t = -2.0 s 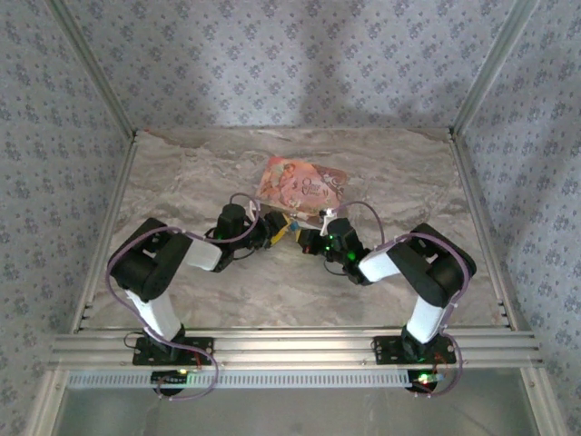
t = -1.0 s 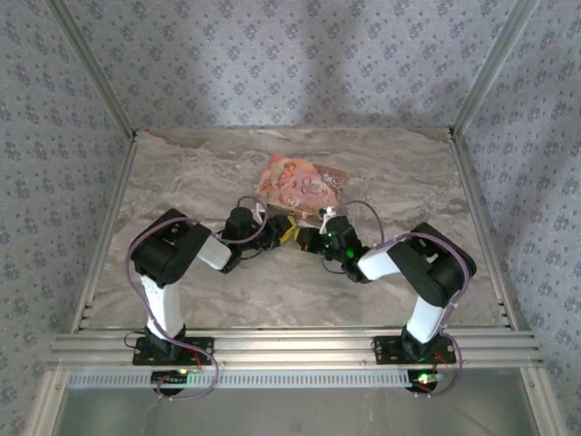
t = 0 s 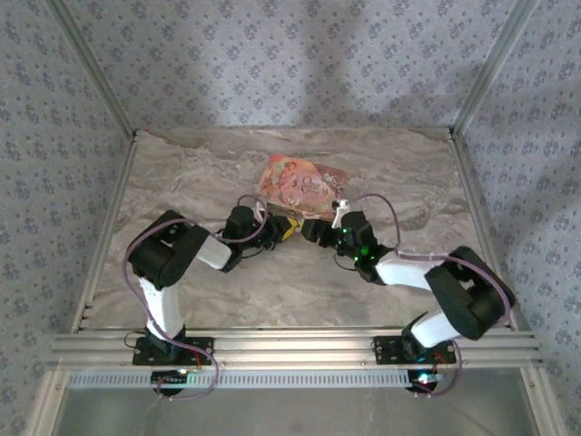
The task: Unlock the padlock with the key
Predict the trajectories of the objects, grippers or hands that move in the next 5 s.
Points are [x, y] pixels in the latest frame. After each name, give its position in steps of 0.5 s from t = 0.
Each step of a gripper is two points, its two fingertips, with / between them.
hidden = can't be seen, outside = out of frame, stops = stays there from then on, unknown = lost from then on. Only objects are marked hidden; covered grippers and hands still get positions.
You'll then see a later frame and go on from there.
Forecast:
robot's right gripper: [302, 223]/[314, 225] [311, 218]/[337, 210] [306, 243]/[324, 212] [305, 255]/[310, 231] [304, 241]/[307, 229] [301, 233]/[303, 228] [302, 230]/[302, 229] stops

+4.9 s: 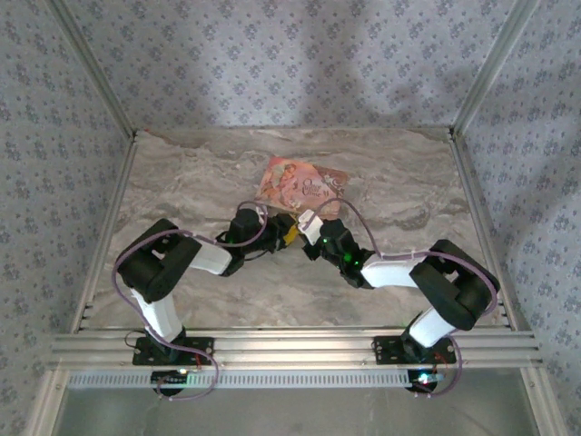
robot's left gripper: [296, 230]/[298, 222] [277, 229]/[282, 212] [248, 228]/[259, 209] [240, 203]/[255, 186] [257, 200]/[272, 188] [261, 202]/[272, 194] [256, 214]/[267, 207] stops
robot's right gripper: [302, 228]/[303, 228] [302, 229]/[303, 229] [306, 231]/[307, 231] [307, 235]/[308, 235] [306, 235]/[309, 236] [310, 227]/[322, 229] [312, 215]/[325, 213] [305, 227]/[318, 221] [293, 226]/[304, 222] stops

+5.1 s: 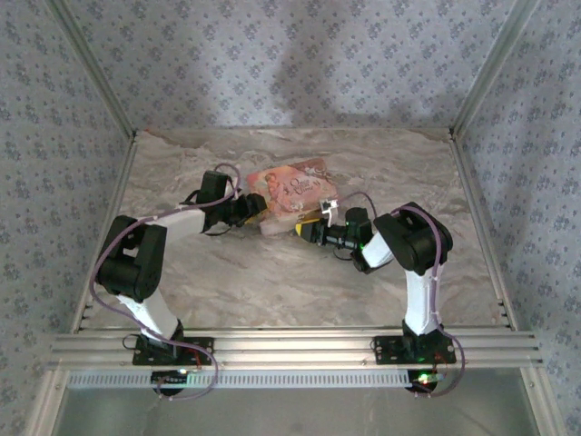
robot's left gripper: [257, 215]/[267, 208] [257, 215]/[267, 208] [257, 215]/[267, 208] [258, 217]/[268, 209] [259, 222]/[270, 215] [259, 224]/[271, 216] [259, 224]/[270, 216] [254, 226]/[266, 218] [244, 219]/[259, 212] [288, 205]/[303, 202] [289, 209]/[303, 206]
robot's right gripper: [296, 226]/[301, 224] [300, 225]/[300, 225] [302, 225]/[303, 225] [306, 224]/[307, 224] [310, 221]/[310, 221] [311, 217]/[311, 217] [311, 215]/[311, 215] [311, 215]/[311, 215] [310, 218]/[310, 218] [305, 224]/[305, 224] [304, 225]/[304, 225]

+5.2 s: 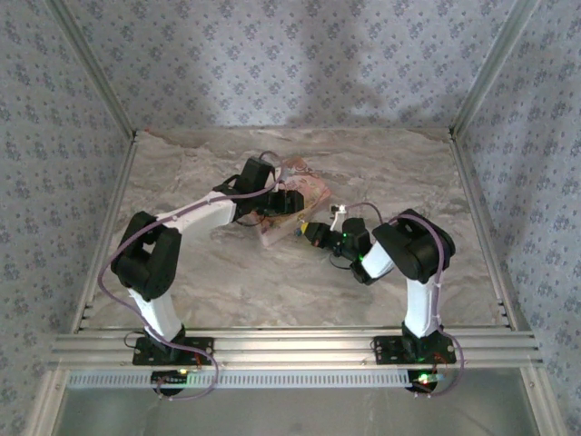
small blue padlock: [299, 230] [300, 229] [303, 224] [308, 216] [324, 213] [345, 221] [352, 268] [350, 272] stops
small silver key: [296, 237] [296, 237] [298, 231] [302, 223] [320, 219] [343, 230] [353, 275] [350, 278] stops
robot's left gripper: [289, 209]/[303, 206] [289, 208]/[303, 205] [291, 209]/[305, 206] [291, 210]/[305, 206] [276, 207]/[294, 202] [220, 201]/[245, 194] [197, 204]/[223, 194] [195, 207]/[221, 196] [185, 201]/[213, 190] [144, 200]/[178, 189] [143, 220]/[176, 212]
robot's right gripper: [303, 225]/[304, 226] [305, 224]/[306, 224] [308, 221]/[308, 222] [313, 211]/[313, 211] [328, 208]/[328, 208] [344, 217]/[345, 217] [352, 260]/[353, 260] [345, 264]/[349, 264] [351, 232]/[365, 231] [389, 198]/[422, 204] [397, 207]/[429, 214]

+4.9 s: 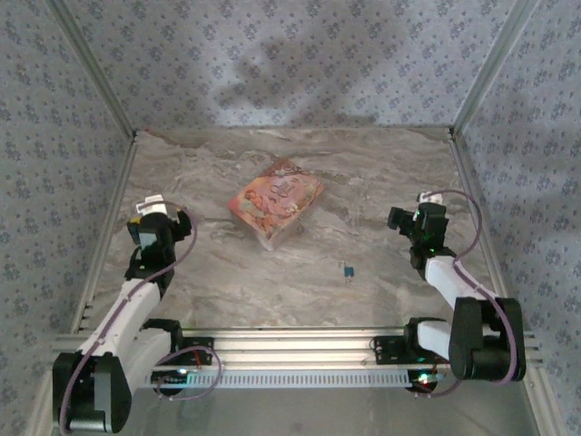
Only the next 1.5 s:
robot's left gripper: [142, 219]/[176, 210] [154, 221]/[186, 216] [165, 211]/[196, 209] [166, 209]/[196, 206]
robot's right gripper: [399, 210]/[430, 218] [391, 207]/[422, 210] stops

